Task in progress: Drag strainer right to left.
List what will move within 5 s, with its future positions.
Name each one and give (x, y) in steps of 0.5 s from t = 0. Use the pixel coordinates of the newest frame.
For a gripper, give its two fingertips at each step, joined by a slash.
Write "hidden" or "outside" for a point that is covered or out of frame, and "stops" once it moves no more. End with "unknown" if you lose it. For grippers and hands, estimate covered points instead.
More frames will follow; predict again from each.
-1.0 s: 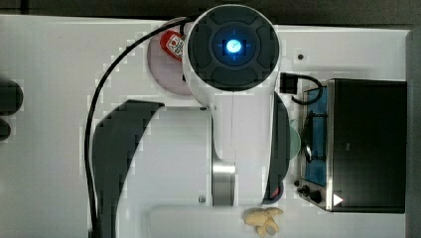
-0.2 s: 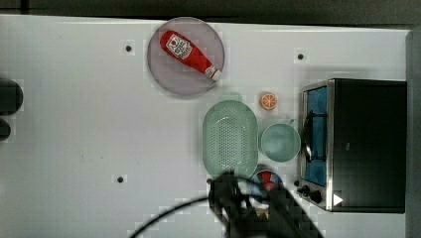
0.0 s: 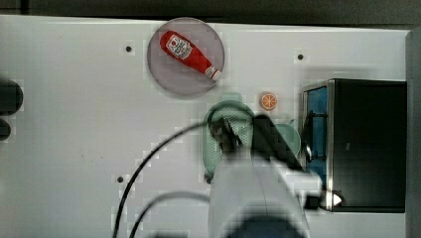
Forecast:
green oval strainer: (230, 139) (230, 139) (230, 139) (228, 140) (217, 139) (195, 138) (172, 145) (141, 148) (124, 146) (108, 144) (87, 147)
gripper: (251, 171)/(227, 132) (227, 165)/(220, 136) (220, 155)/(217, 129) (214, 161)/(213, 135) (198, 157)/(196, 131) (173, 156)/(171, 129) (150, 162)/(151, 135) (125, 162)/(126, 135) (105, 158)/(106, 132) (94, 158)/(95, 132) (73, 161)/(74, 135)

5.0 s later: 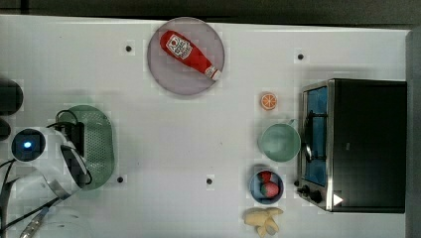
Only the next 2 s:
gripper: (72, 162)/(72, 135) (84, 167)/(83, 140) (94, 139)/(85, 106) (228, 132)/(207, 89) (314, 165)/(293, 122)

